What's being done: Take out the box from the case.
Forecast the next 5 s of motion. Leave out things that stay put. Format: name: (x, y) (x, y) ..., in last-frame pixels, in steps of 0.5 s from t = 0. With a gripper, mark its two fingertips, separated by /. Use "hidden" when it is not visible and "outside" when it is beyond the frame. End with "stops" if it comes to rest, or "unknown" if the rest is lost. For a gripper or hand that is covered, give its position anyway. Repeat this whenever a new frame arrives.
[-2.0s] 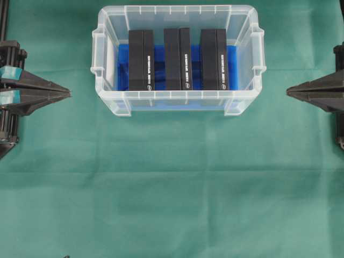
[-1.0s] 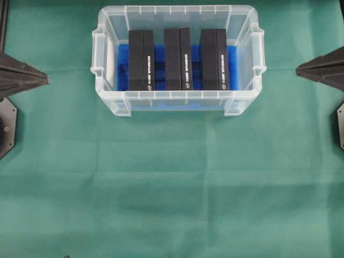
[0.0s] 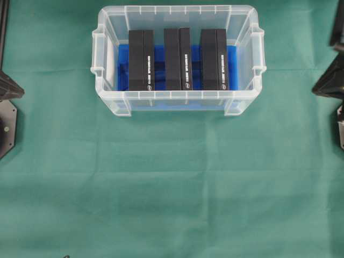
robot's left gripper: (19, 90)/(19, 91) (8, 96)/(8, 97) (6, 90)/(7, 91) (3, 87)/(4, 87) (6, 58)/(7, 58) (2, 40)/(3, 41) outside/(11, 44) outside/(28, 46) outside/(30, 48) outside/(33, 50) outside/(29, 52)
robot's right gripper: (318, 92)/(319, 91) (334, 95)/(335, 93) (334, 91)/(336, 90) (338, 89)/(340, 89) (328, 48)/(329, 48) (323, 35)/(325, 35) (315, 37)/(329, 36) (303, 33)/outside (303, 33)/outside (296, 31)/(340, 35) (243, 26)/(286, 28)

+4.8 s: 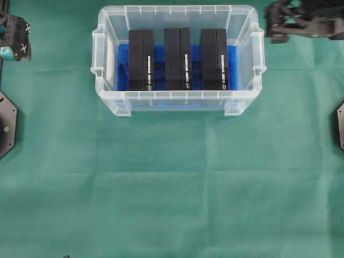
robot's left gripper: outside/(31, 51) outside/(26, 52) stops
robot's right gripper: (269, 30)/(312, 32) (210, 30)/(252, 30) (163, 41)/(204, 41) (152, 43)/(194, 43) (153, 44)/(194, 43) (153, 45)/(194, 44) (153, 46)/(194, 45) (153, 47)/(193, 47) (158, 50)/(198, 48) (159, 55)/(198, 53) (159, 59)/(196, 58)

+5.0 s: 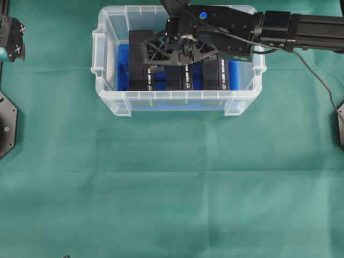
black camera box: (178, 65) (180, 65) (182, 65) (181, 64) (183, 52) (187, 42) (190, 37) (192, 36) (192, 35) (191, 33) (189, 47)
robot's right gripper: (159, 59)/(196, 58) (160, 63)/(195, 62) (170, 68)/(196, 68) (166, 63)/(192, 63) (165, 48)/(195, 49) (169, 33)/(201, 34) (174, 29)/(208, 29) (175, 27)/(209, 28) (174, 27)/(207, 27) (174, 24)/(208, 25) (170, 39)/(204, 40)

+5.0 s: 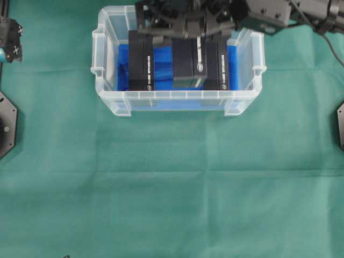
black camera box: (189, 46) (184, 91) (183, 118) (182, 144) (183, 159) (185, 164) (184, 165) (183, 164) stops
robot's right gripper: (170, 38)/(204, 39) (163, 83)/(198, 83) (166, 141)/(202, 142) (165, 146)/(201, 147) (163, 156)/(194, 156) (172, 159)/(200, 160) (169, 162)/(195, 162) (168, 162)/(196, 162) (162, 161)/(199, 162) (165, 156)/(205, 157) (159, 145)/(202, 147)

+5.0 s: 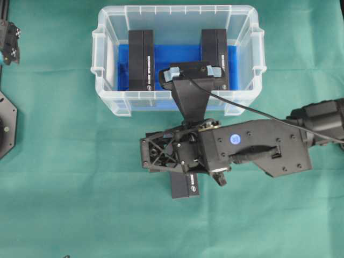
robot's left gripper: outside/(18, 55) outside/(18, 55) outside/(16, 55) outside/(18, 53) outside/(20, 53) outside/(24, 53) outside/(25, 54) outside/(25, 54) outside/(26, 53) (24, 45)/(68, 50) (77, 44)/(121, 51)
robot's right gripper: (159, 145)/(202, 147) (162, 146)/(206, 147) (213, 152)/(260, 151) (272, 142)/(318, 141) (299, 139)/(343, 137) (295, 95)/(339, 95) (293, 48)/(335, 47) (295, 36)/(338, 35) (295, 36)/(337, 35) stops

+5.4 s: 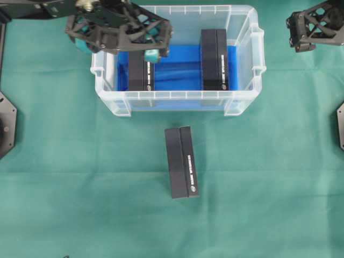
robot's left gripper: (115, 46)/(159, 53) (118, 45)/(162, 53) (117, 44)/(161, 52) (117, 44)/(161, 51) (116, 42)/(161, 50) (116, 43)/(160, 50) (116, 48)/(158, 52) (121, 59)/(161, 61) (119, 63)/(158, 65) (120, 67)/(157, 67) (127, 66)/(150, 67)
robot's right gripper: (293, 36)/(334, 35) (293, 36)/(335, 35) (293, 36)/(335, 35) (293, 36)/(335, 35) (293, 36)/(335, 35) (292, 35)/(334, 35) (292, 37)/(333, 36) (291, 39)/(332, 37) (290, 41)/(332, 39) (287, 39)/(328, 38) (285, 38)/(325, 37)

